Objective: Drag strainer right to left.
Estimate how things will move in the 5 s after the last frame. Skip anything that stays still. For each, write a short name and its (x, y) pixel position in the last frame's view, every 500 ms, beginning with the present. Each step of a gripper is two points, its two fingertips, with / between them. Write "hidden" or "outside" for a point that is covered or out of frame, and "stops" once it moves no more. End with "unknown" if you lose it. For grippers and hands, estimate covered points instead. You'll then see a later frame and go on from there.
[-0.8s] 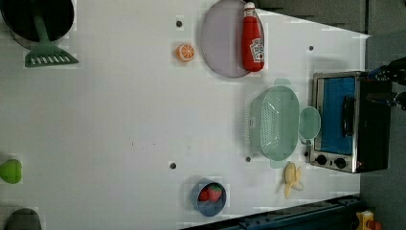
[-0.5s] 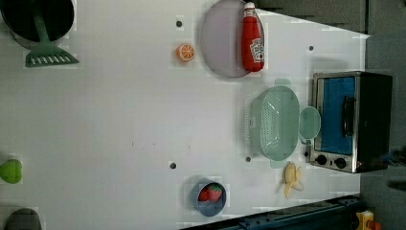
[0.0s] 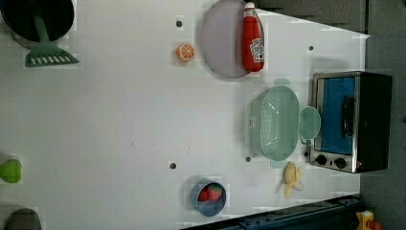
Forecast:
green oval strainer: (275, 123) (275, 123) (274, 124) (270, 124) (261, 124) (248, 124) (234, 124) (211, 125) (190, 125) (173, 127) (157, 133)
black robot gripper: outside (277, 118)/(289, 144) (266, 110)/(269, 136) (255, 109)/(256, 135) (243, 111)/(247, 136) (233, 109)/(236, 136) (219, 108)/(222, 136) (193, 108)/(198, 137) (168, 107)/(174, 137) (148, 107)/(153, 138) (135, 109)/(139, 140)

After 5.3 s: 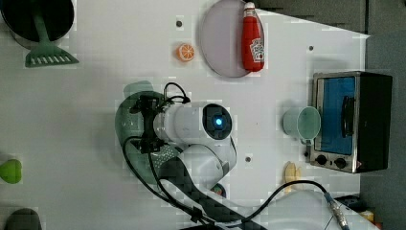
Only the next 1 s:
green oval strainer: (148, 137) (168, 130) (168, 130)
black robot gripper: (129, 111)/(133, 142) (163, 114)/(176, 147) (301, 67)/(312, 105)

